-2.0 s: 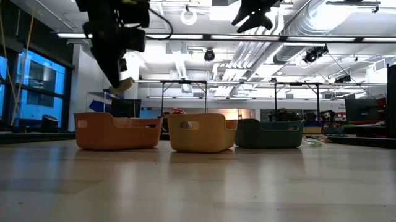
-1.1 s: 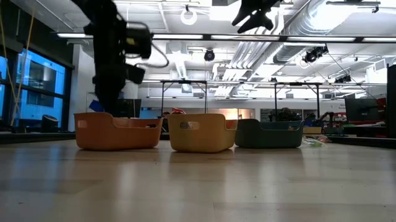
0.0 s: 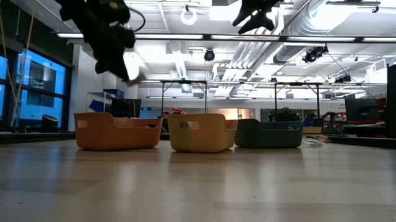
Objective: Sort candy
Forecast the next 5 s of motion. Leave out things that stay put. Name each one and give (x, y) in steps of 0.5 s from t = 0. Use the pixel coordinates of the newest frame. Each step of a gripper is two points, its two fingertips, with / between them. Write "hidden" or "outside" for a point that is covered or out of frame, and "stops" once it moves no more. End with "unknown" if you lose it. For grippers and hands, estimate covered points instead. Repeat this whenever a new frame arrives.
orange-red candy packet: hidden hidden hidden hidden hidden (242, 120) (218, 89) hidden hidden hidden hidden
robot's left gripper: (127, 83)/(127, 83) (124, 97)/(124, 97) (136, 89)/(141, 85) (168, 53)/(175, 45) (170, 50)/(178, 42) (169, 51)/(176, 44) (159, 43)/(167, 37) stops
robot's right gripper: (233, 26)/(238, 33) (234, 27)/(239, 34) (245, 41)/(250, 46) (241, 105)/(247, 106) (244, 135)/(249, 133) (242, 118)/(242, 118) (224, 66)/(224, 66) (210, 74)/(208, 80) (248, 88)/(249, 92) (303, 115)/(307, 116) (313, 140)/(321, 139)

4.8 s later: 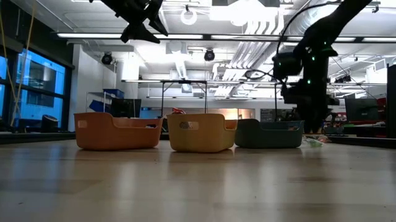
green candy in clear wrapper: (314, 142) (314, 141) (278, 87) hidden hidden hidden hidden hidden hidden hidden hidden
yellow wrapped candy: hidden hidden (301, 139) (301, 139) (301, 139) (301, 139) (295, 133) (265, 102) (228, 78) (166, 84) hidden
robot's left gripper: (160, 42)/(168, 36) (160, 42)/(168, 36) (156, 31)/(163, 24) (155, 31)/(162, 24) (156, 31)/(163, 24) (156, 31)/(163, 24) (156, 31)/(163, 24) (156, 29)/(163, 23) (153, 25)/(161, 20) stops
robot's right gripper: (307, 133)/(314, 132) (316, 143)/(317, 143) (282, 92)/(282, 92) (268, 92)/(271, 95) (282, 92)/(291, 92) (294, 131)/(305, 130) (296, 138)/(302, 137) (287, 127)/(287, 127) (220, 70)/(220, 70) (161, 79)/(161, 79) (149, 79)/(151, 87)

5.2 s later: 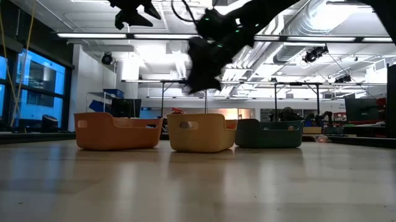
small dark red candy: hidden hidden hidden hidden (231, 102) (178, 86) (146, 77) hidden hidden hidden hidden
robot's right gripper: (181, 89)/(185, 95) (270, 120)/(278, 121) (276, 136)/(284, 138) (280, 141)/(284, 142) (231, 105)/(231, 105) (177, 82)/(177, 83) (148, 77)/(149, 82) (185, 83)/(188, 90) (259, 102)/(265, 102) (303, 117)/(311, 114) (310, 128)/(319, 125)

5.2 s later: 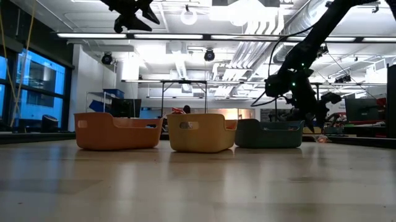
orange basket: (118, 131) (118, 131) (118, 131) (118, 131) (118, 131) (118, 131) (118, 131) (118, 131) (118, 131) (133, 132) (149, 130)
yellow basket: (202, 133) (202, 133) (202, 133) (202, 133) (202, 133) (202, 133) (202, 133) (202, 133) (202, 133) (202, 133) (210, 129)
pink candy in clear wrapper: (322, 139) (322, 139) (323, 139) (311, 131) (289, 118) (268, 104) (269, 114) (269, 124) (270, 128) stops
robot's left gripper: (152, 30)/(159, 24) (154, 29)/(161, 23) (154, 29)/(161, 23) (154, 28)/(161, 23) (154, 29)/(161, 23) (158, 29)/(164, 22) (157, 35)/(164, 27) (115, 73)/(115, 72) (84, 128)/(84, 128) (104, 136)/(104, 136) (131, 142)/(131, 142)
robot's right gripper: (314, 131)/(321, 128) (316, 137)/(322, 135) (323, 137)/(325, 136) (313, 134)/(313, 134) (275, 98)/(275, 98) (278, 98)/(278, 98) (276, 107)/(277, 108) (284, 96)/(284, 99) (282, 93)/(282, 93) (267, 120)/(267, 120) (243, 134)/(243, 134)

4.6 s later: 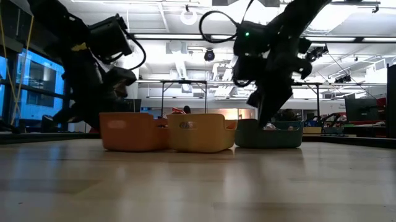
orange basket: (136, 132) (153, 130) (166, 131) (177, 132) (180, 132) stops
yellow basket: (202, 133) (212, 128) (224, 125) (232, 129) (234, 133) stops
dark green basket: (269, 134) (270, 134) (276, 134) (284, 134) (288, 134) (294, 134) (299, 134) (297, 134) (293, 134) (289, 134) (289, 134)
pink candy in clear wrapper: (270, 128) (270, 128) (276, 128) (282, 128) (284, 128) hidden (286, 128) (288, 128) (292, 128) (296, 128) (296, 128)
robot's left gripper: (109, 139)/(109, 139) (133, 142)/(133, 142) (140, 139)/(140, 139) (154, 130)/(154, 130) (155, 130)/(155, 130) (155, 129)/(155, 129) (156, 129)/(156, 129) (156, 129)/(156, 129) (157, 128)/(157, 128) (141, 125)/(141, 125) (124, 81)/(124, 81)
robot's right gripper: (262, 126)/(262, 126) (238, 132)/(238, 132) (241, 101)/(241, 101) (245, 105)/(245, 105) (254, 111)/(254, 111) (265, 123)/(265, 123) (327, 120)/(327, 120) (354, 135)/(354, 135) (300, 132)/(300, 132) (299, 114)/(299, 114) (295, 71)/(295, 71)

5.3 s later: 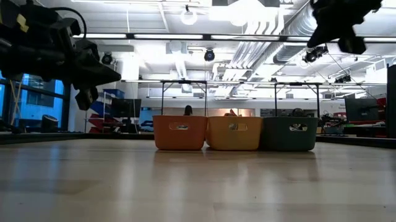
robot's left gripper: (121, 79)/(121, 79) (122, 81)/(122, 81) (119, 71)/(119, 71) (104, 84)/(104, 84) (104, 56)/(104, 56) (104, 59)/(104, 59) stops
robot's right gripper: (307, 48)/(307, 48) (299, 52)/(299, 52) (299, 35)/(299, 35) (305, 92)/(305, 92) (310, 57)/(310, 57) (308, 50)/(308, 50) (308, 59)/(308, 59) stops

